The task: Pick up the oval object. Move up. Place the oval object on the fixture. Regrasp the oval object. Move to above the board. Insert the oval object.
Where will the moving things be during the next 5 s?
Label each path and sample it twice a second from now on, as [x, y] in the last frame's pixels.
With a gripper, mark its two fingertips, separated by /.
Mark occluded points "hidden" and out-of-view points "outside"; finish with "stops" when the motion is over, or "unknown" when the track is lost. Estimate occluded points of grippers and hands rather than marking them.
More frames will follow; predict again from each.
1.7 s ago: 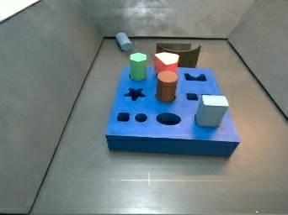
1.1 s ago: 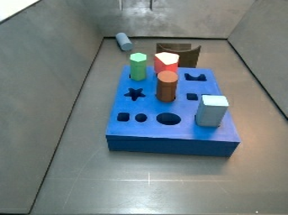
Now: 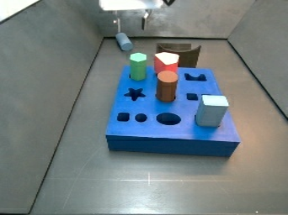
light blue oval peg: [124, 42] [124, 42] [124, 42] [124, 41] [124, 41] [125, 38] [125, 30] [125, 23] [126, 15] [126, 7] [126, 0]
gripper: [143, 30]/[122, 32] [141, 39]/[120, 42] [135, 44]/[115, 48] [130, 46]/[120, 48] [130, 45]/[121, 47] [132, 43]/[123, 45] [131, 33]/[122, 35] [132, 26]/[122, 28] [132, 19]/[122, 21] [131, 10]/[121, 12] outside

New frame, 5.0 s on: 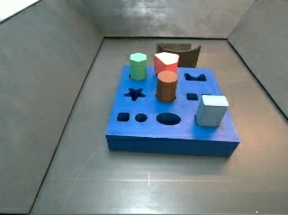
light blue oval peg: [126, 0] [137, 0] [148, 0] [160, 0] [171, 2] [178, 4] [180, 7] [180, 18] [179, 36] [178, 47] [178, 47]
gripper: outside outside outside/[144, 0] outside/[157, 1] [180, 5]/[166, 6] [189, 6]/[175, 7] [191, 6]/[176, 6] [188, 23]/[175, 23] [186, 44]/[174, 44] [186, 51]/[174, 50] [196, 41]/[168, 40]

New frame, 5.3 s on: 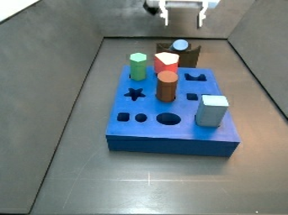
gripper: [199, 30]/[170, 29] [202, 15]/[172, 14] [208, 1]/outside [207, 2]/outside [205, 2]/outside outside outside outside [194, 18]/[165, 16] [190, 38]/[164, 38] [190, 48]/[164, 48]

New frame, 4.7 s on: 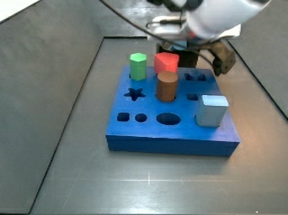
light blue oval peg: [178, 47] [178, 47] [178, 47] [184, 23] [189, 1] hidden hidden hidden hidden [143, 16] [155, 53]
gripper: [189, 44]/[164, 45] [190, 48]/[164, 48] [184, 45]/[172, 45] [190, 23]/[178, 24] outside outside outside outside outside outside [173, 47]/[146, 46]

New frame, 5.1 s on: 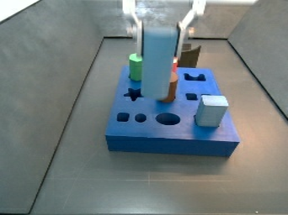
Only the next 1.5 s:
light blue oval peg: [158, 62] [174, 91] [170, 97] [164, 114]
gripper: [173, 55]/[147, 54] [187, 84]/[164, 85] [181, 93]/[159, 93] [175, 110]/[155, 109]

